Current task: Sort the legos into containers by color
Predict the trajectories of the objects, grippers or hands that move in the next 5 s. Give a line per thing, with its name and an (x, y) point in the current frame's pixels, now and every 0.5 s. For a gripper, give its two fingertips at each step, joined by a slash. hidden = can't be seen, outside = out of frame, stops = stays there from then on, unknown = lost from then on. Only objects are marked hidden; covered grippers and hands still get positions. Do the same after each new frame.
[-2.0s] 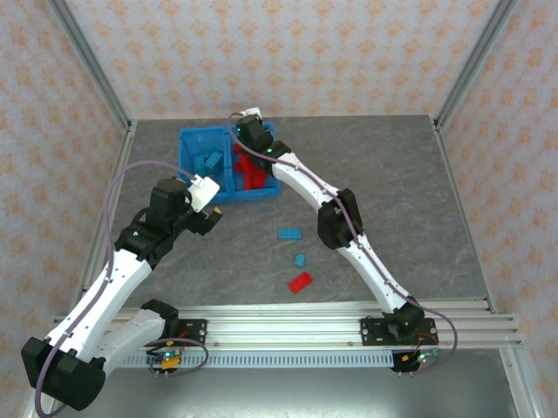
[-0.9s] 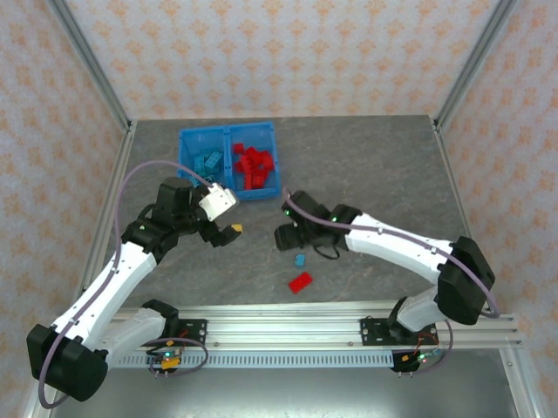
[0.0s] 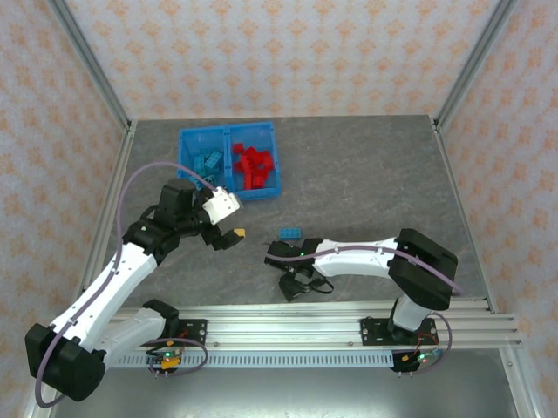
small blue lego brick: hidden (298, 246) (298, 246) (298, 246) (298, 246) (298, 246) (298, 246) (298, 246) (298, 246) (297, 249) (293, 258)
robot's left gripper: (226, 199)/(242, 229) (228, 203)/(243, 234) (228, 202)/(243, 234) (215, 190)/(237, 218) (179, 180)/(214, 191) (164, 175)/(200, 178) (178, 178)/(211, 181) (268, 211)/(288, 208) (287, 242)/(301, 240) (292, 244)/(300, 243) (282, 251)/(303, 250)
robot's right gripper: (293, 291)/(311, 282) (292, 285)/(308, 276) (278, 207)/(296, 205) (250, 158)/(267, 157) (253, 135)/(269, 134) (246, 118)/(272, 115) (261, 137)/(289, 133) (323, 188)/(357, 188) (356, 188)/(390, 197) (353, 207)/(387, 213) (342, 228)/(375, 232)

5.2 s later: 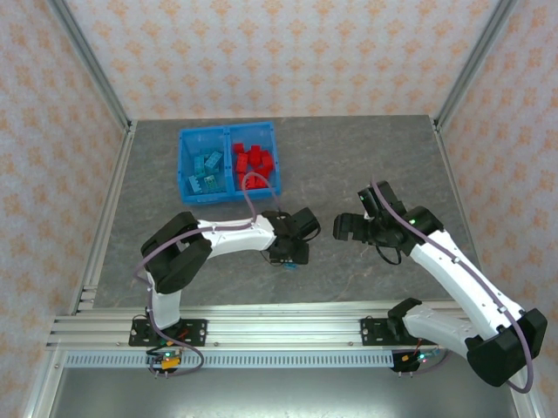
small blue lego brick: (290, 263) hidden hidden hidden hidden hidden (209, 171) (209, 171) hidden hidden hidden
robot's left gripper: (284, 258)/(301, 259) (283, 259)/(293, 262) (255, 217)/(265, 216) (200, 158)/(209, 154) (202, 166)/(216, 158) (236, 178)/(255, 173) (275, 225)/(304, 230) (282, 230)/(301, 235) (282, 231)/(292, 234) (271, 213)/(277, 215) (208, 152)/(215, 151)
robot's right gripper: (341, 229)/(373, 233) (340, 233)/(373, 238) (328, 236)/(358, 242) (318, 223)/(347, 231) (319, 222)/(348, 230) (318, 220)/(347, 228) (321, 221)/(350, 229) (323, 223)/(353, 232) (324, 223)/(353, 232) (315, 227)/(343, 235) (312, 225)/(339, 233)

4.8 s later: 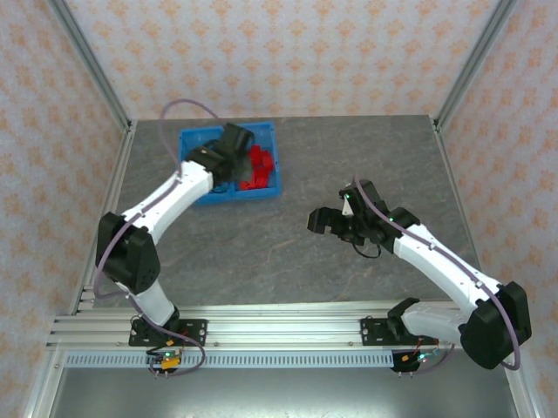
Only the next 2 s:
robot's left gripper: (236, 169)/(243, 169) (209, 158)/(216, 157) (204, 158)/(219, 154) (158, 171)/(191, 161) (144, 204)/(177, 195)
robot's right gripper: (312, 224)/(339, 232) (312, 224)/(339, 232) (315, 222)/(342, 231) (387, 188)/(417, 206) (395, 194)/(423, 206)

